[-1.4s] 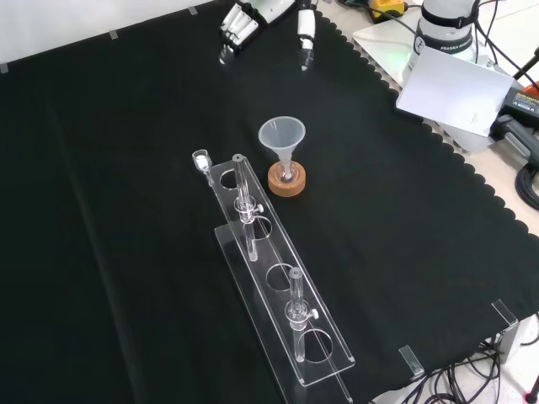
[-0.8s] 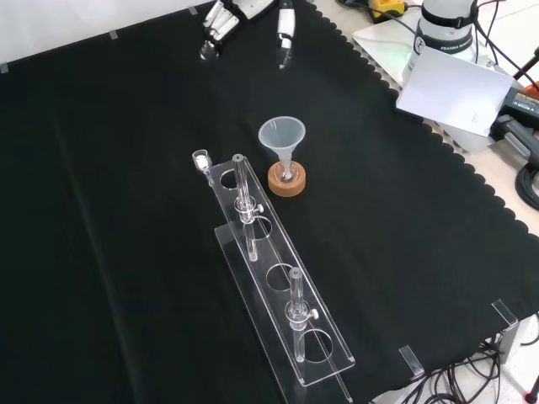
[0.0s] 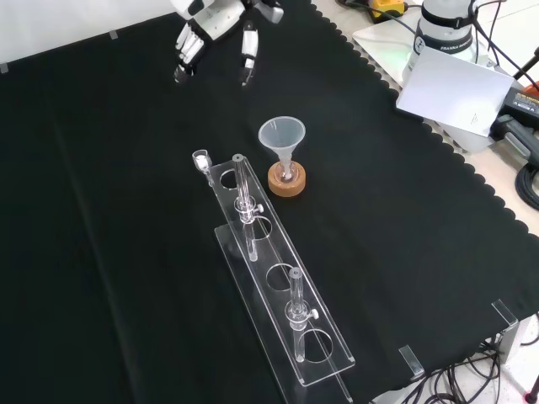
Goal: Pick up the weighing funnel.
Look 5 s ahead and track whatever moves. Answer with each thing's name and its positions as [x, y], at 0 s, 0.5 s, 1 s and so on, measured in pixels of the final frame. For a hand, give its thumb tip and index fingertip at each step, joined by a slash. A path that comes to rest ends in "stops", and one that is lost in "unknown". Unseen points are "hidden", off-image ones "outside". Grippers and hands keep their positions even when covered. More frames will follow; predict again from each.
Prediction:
white five-fingered robot hand: [243, 84]/[179, 81] [235, 109]/[173, 108] [233, 129]/[174, 129] [235, 139]/[176, 140] [232, 146]/[175, 146] [232, 151]/[175, 153] [231, 156]/[175, 159] [230, 159]/[175, 163] stops

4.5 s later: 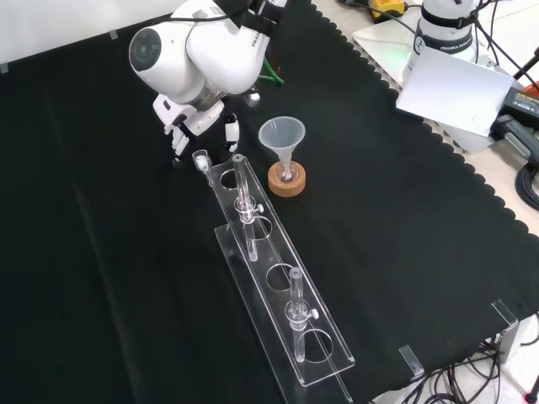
glass weighing funnel with white powder: [203, 164] [203, 164] [203, 164] [203, 164] [209, 163] [210, 163] [208, 153] [207, 140] [207, 120] [209, 99] [215, 83]
white five-fingered robot hand: [228, 161]/[177, 166] [227, 162]/[177, 167] [225, 163]/[177, 168] [224, 163]/[179, 168] [224, 163]/[195, 163] [224, 163]/[199, 162] [224, 153]/[197, 152] [224, 141]/[195, 138] [225, 123]/[194, 118] [228, 102]/[196, 96] [232, 88]/[201, 80]

